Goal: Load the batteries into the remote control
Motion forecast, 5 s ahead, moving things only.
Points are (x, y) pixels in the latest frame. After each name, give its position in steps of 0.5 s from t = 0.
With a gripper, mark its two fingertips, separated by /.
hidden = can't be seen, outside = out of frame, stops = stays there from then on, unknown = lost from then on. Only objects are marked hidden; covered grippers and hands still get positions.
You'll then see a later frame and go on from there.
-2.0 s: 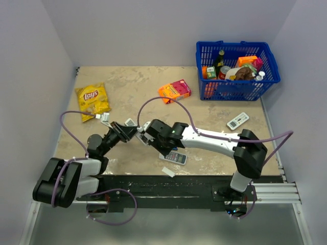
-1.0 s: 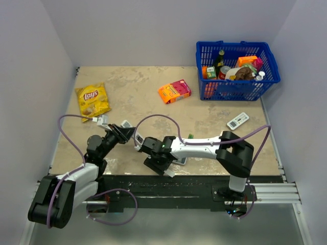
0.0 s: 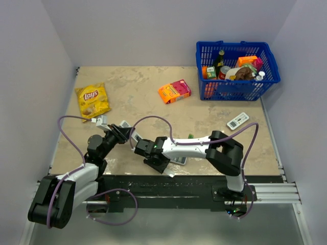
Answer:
white remote control with QR label: (133, 133) (133, 133) (133, 133) (133, 133) (132, 133) (132, 133) (132, 131) (132, 130) (131, 126) stops
white battery cover: (169, 172) (166, 168) (165, 168) (165, 168) (165, 168) (165, 167) hidden hidden hidden (138, 128) (138, 128)
robot's left gripper: (131, 128)/(134, 127) (132, 127)/(134, 127) (132, 128)/(134, 127) (132, 127)/(134, 127) (132, 127)/(134, 127) (132, 127)/(134, 127) (132, 127)/(134, 127) (132, 124)/(134, 124) (131, 120)/(132, 119) (131, 119)/(130, 117) (132, 121)/(131, 119)
robot's right gripper: (162, 171)/(164, 167) (160, 166)/(160, 166) (159, 163)/(159, 161) (157, 168)/(162, 161) (157, 167)/(160, 161) (157, 166)/(159, 163) (155, 163)/(158, 159) (147, 148)/(150, 144) (137, 124)/(141, 121) (134, 118)/(137, 115) (133, 117)/(136, 113)

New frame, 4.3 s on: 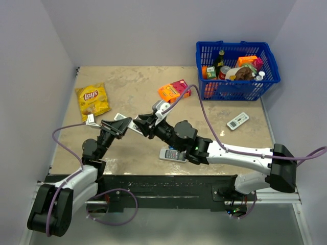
robot's right gripper: (134, 119)/(138, 115) (133, 117)/(136, 113) (130, 122)/(133, 118) (131, 122)/(134, 118) (131, 123)/(134, 119) (131, 124)/(134, 120) (133, 125)/(136, 121) (134, 126)/(137, 122) (135, 126)/(138, 123) (136, 128)/(139, 123) (138, 130)/(142, 124)

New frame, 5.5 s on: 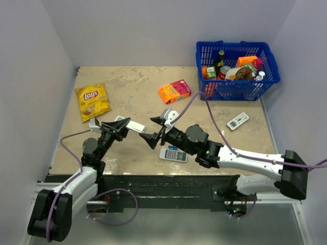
robot's right gripper: (140, 133)/(150, 119) (141, 131)/(151, 116) (143, 142)/(150, 130) (144, 136)/(149, 126) (144, 137)/(148, 128) (143, 136)/(146, 130) (143, 136)/(146, 130) (142, 135)/(146, 127) (143, 136)/(146, 129) (144, 136)/(146, 131) (144, 136)/(146, 132)

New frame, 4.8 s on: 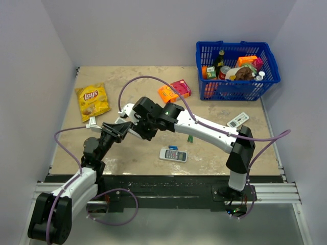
robot's right gripper: (144, 136)/(146, 132) (145, 137)/(147, 132) (146, 137)/(148, 132) (145, 136)/(147, 132) (145, 137)/(147, 132) (145, 137)/(147, 132) (144, 138)/(147, 131) (142, 140)/(147, 128) (139, 136)/(147, 120) (145, 125)/(154, 113) (155, 137)/(157, 117)

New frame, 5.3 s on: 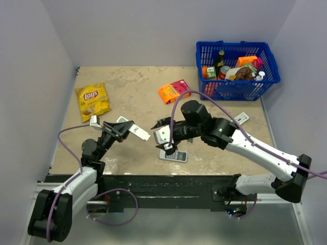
white battery cover: (144, 135) (143, 137) (143, 137) (142, 137) (141, 138) (141, 138) (142, 138) (141, 138) (139, 137) stops
robot's right gripper: (156, 145)/(151, 129) (151, 147)/(145, 136) (149, 145)/(144, 136) (148, 143)/(144, 137) (147, 142)/(143, 136) (145, 142)/(142, 137) (145, 143)/(142, 138) (145, 142)/(142, 137) (141, 142)/(138, 136) (138, 140)/(135, 134) (137, 141)/(134, 132)

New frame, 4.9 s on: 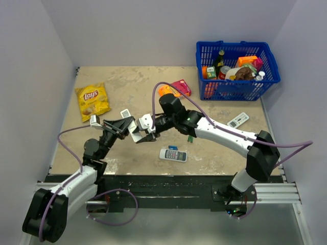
robot's right gripper: (137, 140)/(134, 132) (139, 142)/(136, 132) (134, 139)/(131, 130) (136, 140)/(133, 128) (145, 136)/(143, 121) (150, 132)/(150, 116) (146, 143)/(143, 129) (145, 142)/(142, 128) (144, 143)/(140, 129) (141, 143)/(138, 131) (142, 146)/(138, 134)

